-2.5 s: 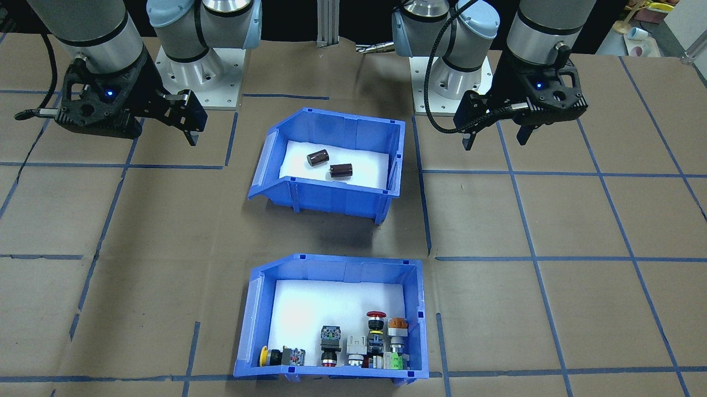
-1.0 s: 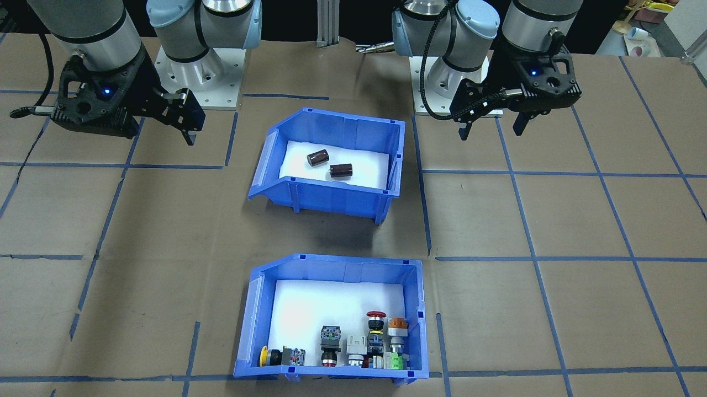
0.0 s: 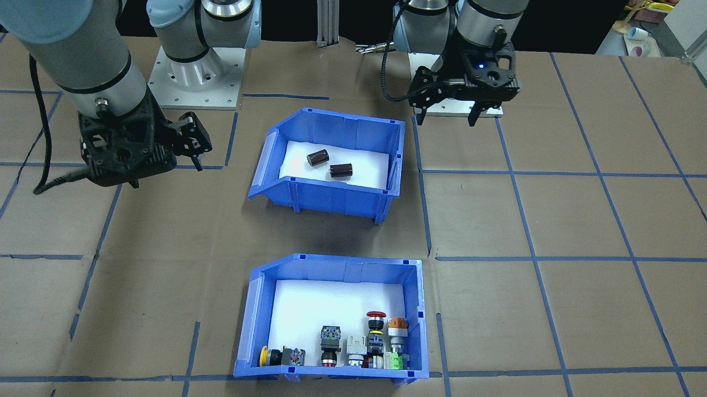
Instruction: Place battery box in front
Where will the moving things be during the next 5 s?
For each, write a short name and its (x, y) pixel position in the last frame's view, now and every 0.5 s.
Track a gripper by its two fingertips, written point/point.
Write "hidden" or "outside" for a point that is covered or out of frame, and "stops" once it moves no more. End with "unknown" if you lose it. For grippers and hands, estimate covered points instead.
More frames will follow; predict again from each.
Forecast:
blue bin with dark batteries: (329, 164) (329, 164) (329, 164) (329, 164) (329, 164) (329, 164) (329, 165) (329, 166) (337, 176) (364, 207) (391, 238)
blue bin with push buttons: (333, 316) (333, 316) (333, 316) (333, 316) (333, 316) (333, 316) (326, 319) (298, 328) (257, 327) (183, 304) (110, 280)
left gripper: (135, 187)/(200, 170) (228, 241)/(260, 219) (302, 280)/(310, 254) (337, 293)/(340, 265) (357, 298)/(357, 273) (358, 293)/(358, 277) (352, 290)/(353, 281) (323, 297)/(323, 287) (274, 293)/(276, 283) (182, 266)/(185, 257) (90, 239)/(95, 231)
right gripper: (419, 125)/(472, 126) (389, 121)/(419, 110) (369, 119)/(382, 101) (365, 121)/(374, 103) (362, 122)/(368, 106) (358, 122)/(362, 110) (354, 123)/(357, 115) (349, 129)/(352, 122) (353, 142)/(355, 135) (375, 170)/(378, 164) (398, 199)/(401, 192)

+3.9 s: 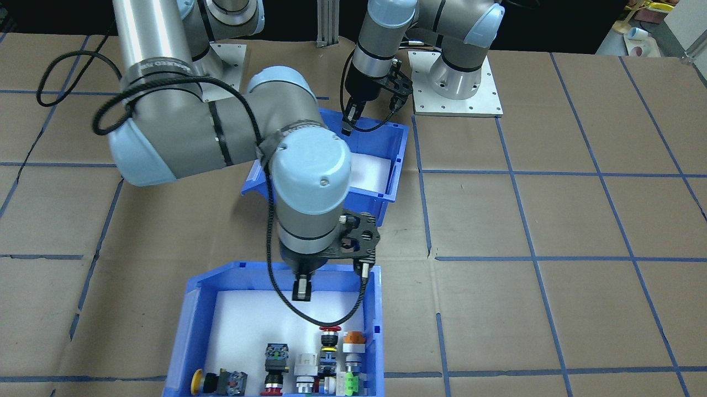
blue bin with dark batteries: (329, 167) (356, 198) (383, 229) (396, 258) (369, 280) (342, 301) (329, 312) stops
blue bin with push buttons: (278, 334) (205, 311) (131, 287) (82, 260) (106, 224) (130, 187) (159, 166) (192, 161) (225, 157) (260, 165) (292, 172)
left gripper: (302, 301)/(303, 291) (209, 274)/(212, 265) (117, 247)/(121, 239) (56, 217)/(62, 211) (93, 182)/(97, 175) (129, 146)/(131, 140) (166, 126)/(168, 121) (204, 123)/(205, 117) (241, 119)/(243, 114) (275, 128)/(276, 123) (304, 137)/(305, 131)
right gripper: (346, 133)/(348, 127) (369, 162)/(371, 155) (392, 190)/(395, 184) (403, 217)/(406, 210) (378, 238)/(380, 231) (353, 259)/(354, 252) (347, 266)/(352, 254) (360, 256)/(373, 238) (374, 246)/(395, 221) (411, 206)/(453, 195) (445, 168)/(505, 171)

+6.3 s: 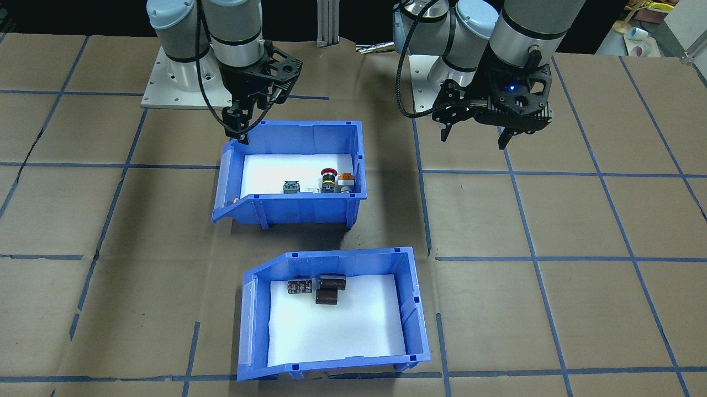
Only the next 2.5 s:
left gripper: (242, 143)/(265, 117) (190, 150)/(234, 133) (141, 157)/(204, 149) (133, 162)/(199, 163) (125, 164)/(191, 172) (118, 162)/(182, 174)

